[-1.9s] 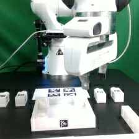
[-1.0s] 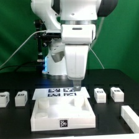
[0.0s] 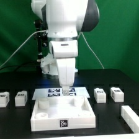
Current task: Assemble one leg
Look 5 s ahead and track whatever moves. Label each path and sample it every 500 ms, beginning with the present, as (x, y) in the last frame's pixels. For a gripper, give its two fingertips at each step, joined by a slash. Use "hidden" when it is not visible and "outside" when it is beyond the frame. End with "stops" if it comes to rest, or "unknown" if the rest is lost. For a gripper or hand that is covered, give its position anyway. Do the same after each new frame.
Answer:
white square tabletop: (63, 113) (63, 113) (63, 113) (64, 114) (68, 116) (84, 120) (98, 124) (100, 126) (101, 126) stops
gripper: (66, 92)/(64, 85) (63, 107)/(62, 98) (62, 104)/(62, 100) (62, 103)/(62, 102) (63, 103)/(62, 102) (79, 108)/(79, 107) (95, 111)/(94, 111) (95, 112)/(94, 111) (95, 113)/(94, 112) (95, 116)/(92, 109) (96, 118)/(92, 108)

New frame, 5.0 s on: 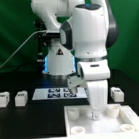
gripper: (96, 118)/(92, 108) (97, 114)/(94, 105) (106, 96)/(110, 89) (116, 93)/(129, 88) (114, 92)/(133, 89) (114, 92)/(133, 90) (112, 90)/(130, 88) (112, 92)/(130, 91) (110, 95)/(127, 94) (114, 95)/(124, 94) (115, 95)/(123, 94)

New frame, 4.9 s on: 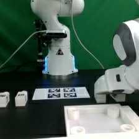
white table leg with tags: (118, 94) (119, 94) (122, 79) (124, 79) (125, 78) (120, 86) (126, 95) (127, 97) (129, 99) (133, 104) (131, 106)
gripper: (115, 95)/(123, 94) (116, 94)/(124, 94) (118, 79)/(127, 78) (122, 78)/(131, 77) (119, 75)/(128, 73) (115, 80)/(124, 79) (118, 90)/(128, 89) (122, 92)/(132, 91) (125, 93)/(135, 91) (126, 98)/(137, 96) (125, 101)/(136, 99)

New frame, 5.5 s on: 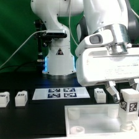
white table leg with tags: (129, 109) (129, 111) (129, 113) (131, 113) stops
gripper: (122, 101)/(133, 100) (121, 106)/(132, 104) (122, 106)/(133, 105) (117, 107)/(138, 104) (115, 108)/outside (117, 106)/outside (124, 101)/outside (122, 102)/outside (116, 105)/outside (115, 107)/outside (122, 106)/(135, 104)

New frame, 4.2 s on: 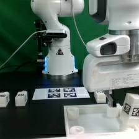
white square tabletop: (101, 126) (101, 126) (102, 126) (102, 126) (102, 126) (102, 126) (102, 126) (102, 126) (101, 127) (98, 127) (96, 127)
white table leg with tags: (131, 113) (131, 113) (130, 113) (130, 113) (128, 113) (129, 112) (127, 113) (126, 113) (126, 114) (124, 114) (121, 114)
gripper: (116, 107)/outside (117, 107)/outside (122, 106)/(135, 104) (123, 106)/(137, 106) (125, 105)/(138, 108) (130, 105)/(138, 109) (136, 106)/outside (125, 105)/outside (121, 107)/outside (118, 110)/outside (111, 112)/outside

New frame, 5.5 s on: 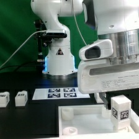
white square tabletop: (95, 127) (90, 127) (89, 127) (89, 127) (89, 127) (91, 127) (94, 126) (102, 126) (101, 126) (101, 123) (101, 124)
white table leg with tags: (121, 114) (115, 114) (114, 114) (118, 114) (118, 114) (122, 114) (121, 114) (124, 114) (128, 113) (130, 111) (126, 112)
gripper: (112, 109)/outside (107, 110)/(137, 107) (105, 111)/(135, 108) (103, 110)/(130, 105) (108, 115)/(136, 109) (113, 114)/(129, 111) (114, 114)/(128, 112) (119, 113)/(132, 114) (121, 110)/(127, 114) (133, 111)/(134, 115) (132, 110)/(134, 117)

